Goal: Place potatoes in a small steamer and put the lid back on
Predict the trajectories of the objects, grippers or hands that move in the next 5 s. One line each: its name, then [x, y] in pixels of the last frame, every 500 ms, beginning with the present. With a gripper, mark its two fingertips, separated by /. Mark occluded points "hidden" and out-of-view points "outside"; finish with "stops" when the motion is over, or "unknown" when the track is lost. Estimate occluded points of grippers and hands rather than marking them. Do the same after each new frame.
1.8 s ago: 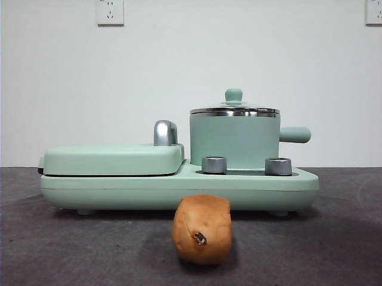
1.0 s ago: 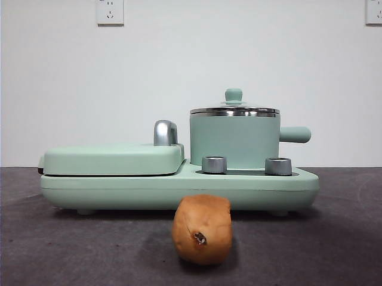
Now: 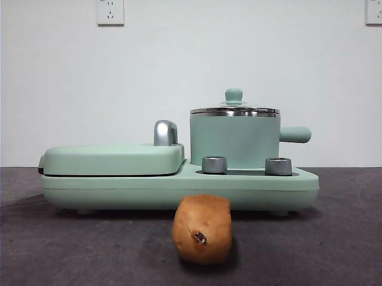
glass lid with green knob: [235, 105] [235, 105] [235, 105] [235, 105] [235, 105] [235, 105] [235, 105] [235, 105] [235, 105] [235, 102] [236, 80]
left gripper: outside outside [71, 28]/[100, 0] [113, 27]/[145, 0] [172, 44]/[207, 11] [203, 69]/[238, 52] [215, 87]/[251, 77] [219, 101]/[254, 95] [226, 101]/[245, 101] [226, 96]/[246, 96] [227, 72]/[247, 72]

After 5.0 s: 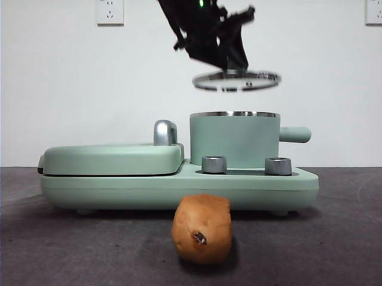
glass lid with green knob: [236, 78] [203, 35] [158, 12] [135, 2] [127, 3] [125, 4] [119, 4] [119, 4] [122, 2] [155, 23] [219, 68]
orange-brown potato: [202, 229] [202, 229] [202, 229] [202, 229] [202, 231] [204, 138] [233, 75] hidden hidden hidden hidden
left gripper: [227, 70]/[247, 69] [195, 24]/[215, 21] outside outside outside outside outside outside outside [152, 16]/[174, 12] [208, 58]/[230, 55]
right gripper: outside outside [206, 88]/[269, 118] [176, 153]/[252, 173] [166, 218]/[233, 219] [180, 142]/[229, 135] [219, 76]/[249, 74] [230, 119]/[252, 120] [233, 71]/[264, 78] outside outside

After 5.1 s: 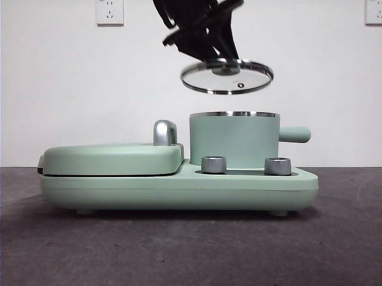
glass lid with green knob: [227, 74] [232, 90] [236, 101] [236, 103] stops
left gripper: [216, 64]/[238, 61] [222, 82]/[243, 80] [226, 95]/[247, 94] [227, 99]/[246, 98] [225, 100]/[246, 99] [223, 101]/[250, 97] [201, 83]/[233, 68] outside outside outside outside

